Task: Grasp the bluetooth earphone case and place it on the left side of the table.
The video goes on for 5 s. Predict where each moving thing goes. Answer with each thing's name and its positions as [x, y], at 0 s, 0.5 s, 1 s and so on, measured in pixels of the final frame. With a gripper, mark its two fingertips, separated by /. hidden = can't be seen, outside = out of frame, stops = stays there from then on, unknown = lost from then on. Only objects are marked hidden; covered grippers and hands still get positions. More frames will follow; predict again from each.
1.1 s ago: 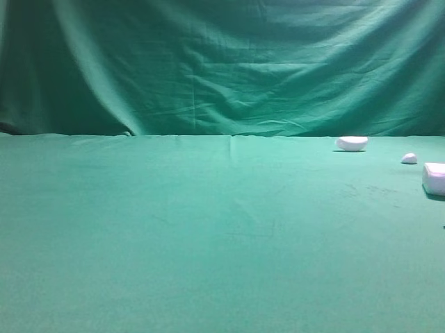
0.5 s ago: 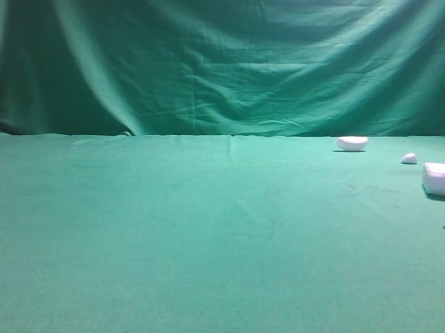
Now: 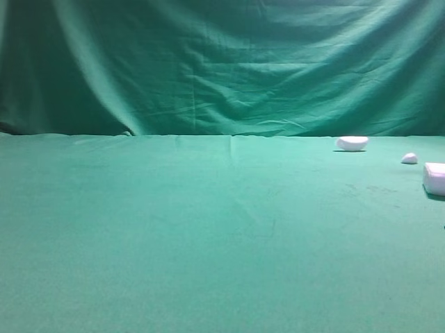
white earphone case: [437, 178] [437, 178] [437, 178] [437, 178] [437, 178] [437, 178] [433, 166] [379, 114] [171, 78] [47, 128] [44, 148]
black robot gripper: outside outside outside outside outside [407, 174]/[444, 174] [406, 178]/[444, 177] [354, 122]/[401, 118] [150, 84]/[189, 77] [24, 128]/[68, 123] [45, 90]/[81, 88]

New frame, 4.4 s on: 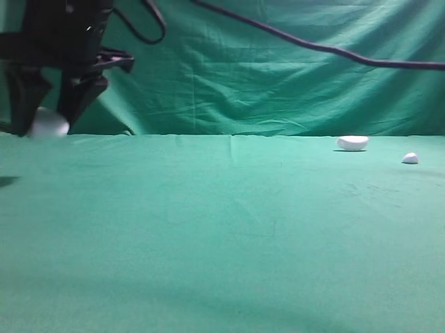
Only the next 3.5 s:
white earphone case: [47, 124] [45, 144] [42, 163] [42, 168] stops
black robot gripper: [19, 135]/[65, 130] [41, 97]/[78, 95] [62, 60]/[91, 60] outside outside outside outside outside

